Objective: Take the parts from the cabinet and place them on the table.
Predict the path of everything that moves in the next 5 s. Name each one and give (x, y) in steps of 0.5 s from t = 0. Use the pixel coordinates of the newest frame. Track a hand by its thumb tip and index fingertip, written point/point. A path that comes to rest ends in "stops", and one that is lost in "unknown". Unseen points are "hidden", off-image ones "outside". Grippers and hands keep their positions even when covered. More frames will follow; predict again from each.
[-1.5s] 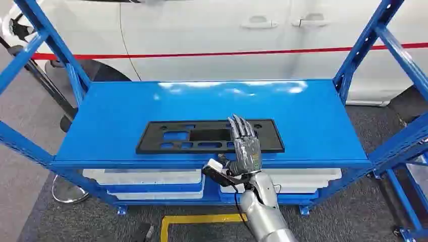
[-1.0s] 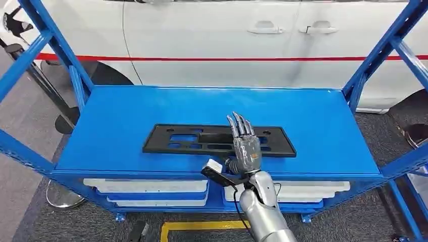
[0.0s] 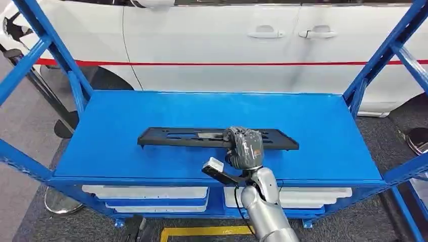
long black plastic bracket: (218, 138) (216, 143) (215, 148) (213, 152) (203, 169) (189, 188) (180, 197) (184, 173) (186, 164) (182, 164) (178, 163)
right robot hand: (229, 145)/(225, 136) (228, 144)/(222, 135) (226, 143)/(220, 134) (225, 142)/(218, 132) (214, 161)/(205, 151) (199, 182)/(187, 172) (187, 193)/(173, 181) (193, 166)/(179, 155) (195, 154)/(182, 142) (192, 152)/(179, 140) (186, 150)/(173, 137)

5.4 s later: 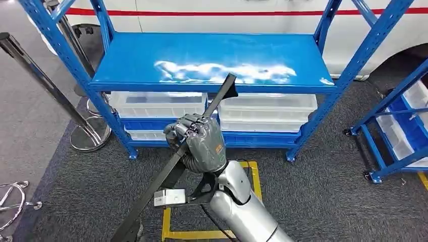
long black plastic bracket: (174, 163) (172, 163) (172, 162) (170, 162) (169, 162) (169, 162) (166, 163) (165, 163) (166, 163) (169, 162) (173, 162)
right robot hand: (183, 152)/(169, 139) (181, 152)/(167, 138) (181, 152)/(167, 137) (178, 153)/(164, 138) (177, 153)/(163, 139) (177, 153)/(162, 139) (175, 154)/(159, 138) (172, 155)/(156, 139) (173, 156)/(157, 140) (172, 156)/(157, 143) (173, 154)/(160, 142)

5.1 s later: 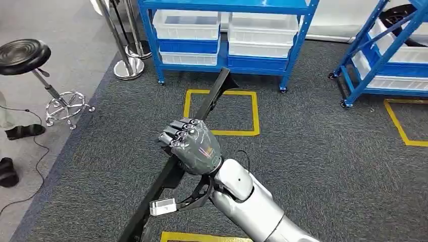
long black plastic bracket: (173, 162) (174, 159) (175, 158) (176, 158) (177, 159) (179, 161) (180, 162) (181, 163) stops
right robot hand: (174, 154)/(161, 141) (173, 152)/(160, 139) (174, 151)/(160, 139) (175, 150)/(161, 138) (176, 151)/(161, 139) (176, 154)/(161, 142) (177, 156)/(160, 144) (180, 156)/(163, 143) (182, 156)/(166, 143) stops

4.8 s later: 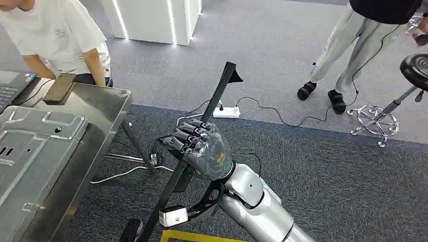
long black plastic bracket: (183, 163) (184, 164) (185, 162) (188, 162) (189, 160) (190, 159) (192, 157) (200, 151) (231, 131) (251, 121) (255, 121)
right robot hand: (183, 156)/(165, 142) (185, 154)/(169, 139) (186, 153)/(169, 138) (189, 154)/(172, 140) (189, 153)/(172, 138) (191, 151)/(174, 136) (194, 148)/(177, 134) (206, 140)/(191, 126) (237, 121)/(226, 106) (252, 116)/(240, 103) (255, 117)/(242, 104)

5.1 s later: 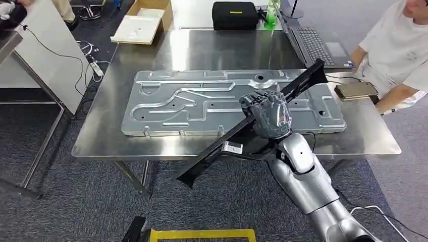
long black plastic bracket: (255, 122) (259, 121) (264, 121) (268, 113) (276, 102) (285, 98) (288, 100) (284, 96) (278, 93) stops
right robot hand: (255, 117)/(243, 104) (260, 116)/(248, 104) (265, 115)/(252, 103) (270, 104)/(260, 90) (277, 93)/(267, 80) (287, 90)/(277, 76) (289, 92)/(280, 78) (286, 90)/(274, 75) (280, 87)/(267, 73) (276, 87)/(263, 72) (277, 88)/(263, 73)

